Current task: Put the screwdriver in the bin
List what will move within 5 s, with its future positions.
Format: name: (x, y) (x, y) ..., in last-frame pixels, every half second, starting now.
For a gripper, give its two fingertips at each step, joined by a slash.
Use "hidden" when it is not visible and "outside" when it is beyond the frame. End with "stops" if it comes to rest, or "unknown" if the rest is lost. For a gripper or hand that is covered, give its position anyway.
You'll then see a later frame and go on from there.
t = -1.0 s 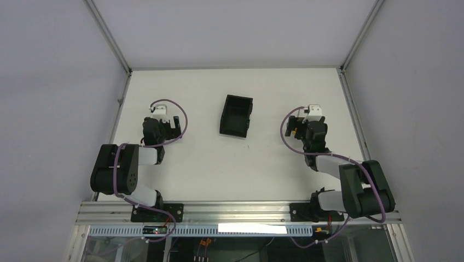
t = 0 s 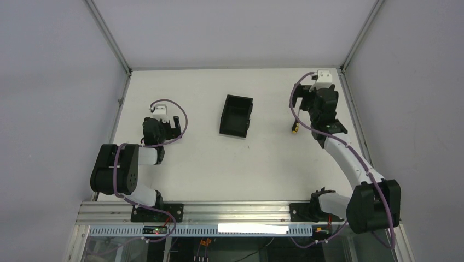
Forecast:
yellow and black screwdriver: (297, 121) (297, 121) (297, 121) (297, 121) (297, 121) (297, 120) (300, 113) (307, 91) (304, 83) (273, 81) (248, 83)
right gripper: (291, 107)/(312, 110) (301, 82)/(325, 85) (299, 77)/(324, 80) (293, 98)/(315, 100) (287, 123)/(305, 126) (293, 125)/(298, 125) (296, 117)/(302, 118) (303, 96)/(309, 98) (299, 89)/(305, 90) (269, 87)/(274, 87) (245, 90)/(250, 89)

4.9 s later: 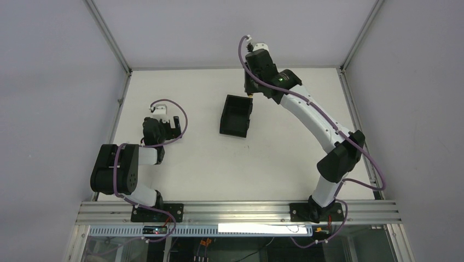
yellow and black screwdriver: (250, 83) (239, 88) (237, 104) (236, 115) (238, 118) stops
right gripper: (246, 89)/(252, 88) (236, 95)/(242, 94) (234, 109)/(240, 108) (234, 121)/(240, 119) (231, 124)/(245, 121) (228, 116)/(247, 113) (225, 100)/(246, 98) (227, 89)/(249, 86) (241, 81)/(264, 78) (275, 71)/(299, 73) (302, 72)/(325, 76)

